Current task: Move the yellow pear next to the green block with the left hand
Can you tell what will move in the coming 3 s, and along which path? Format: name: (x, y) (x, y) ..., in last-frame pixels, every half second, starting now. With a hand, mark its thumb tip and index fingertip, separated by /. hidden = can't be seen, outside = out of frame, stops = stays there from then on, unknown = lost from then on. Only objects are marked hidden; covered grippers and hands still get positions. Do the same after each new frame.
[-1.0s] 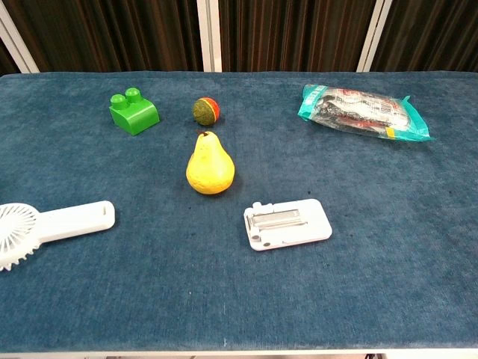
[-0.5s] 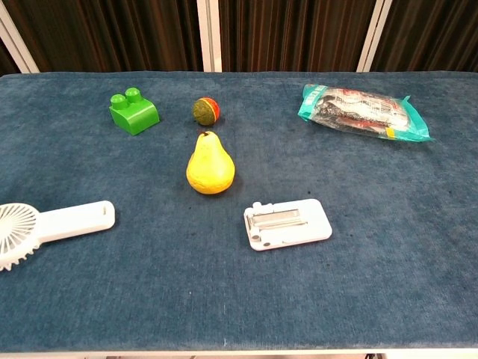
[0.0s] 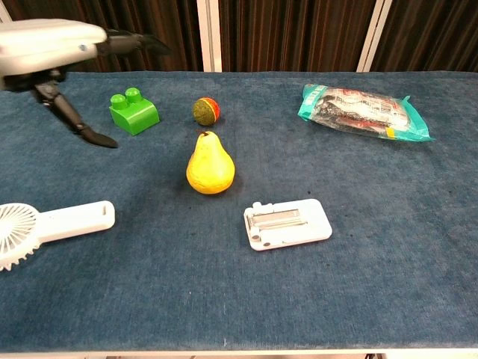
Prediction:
yellow pear: (210, 165) (210, 165) (211, 162) (195, 141) (125, 118) (102, 146) (102, 146)
left robot hand: (116, 145)/(170, 52) (190, 175)/(245, 107) (193, 185)/(234, 142) (182, 164)/(209, 126) (115, 142)/(139, 105) (89, 169)/(114, 132) outside

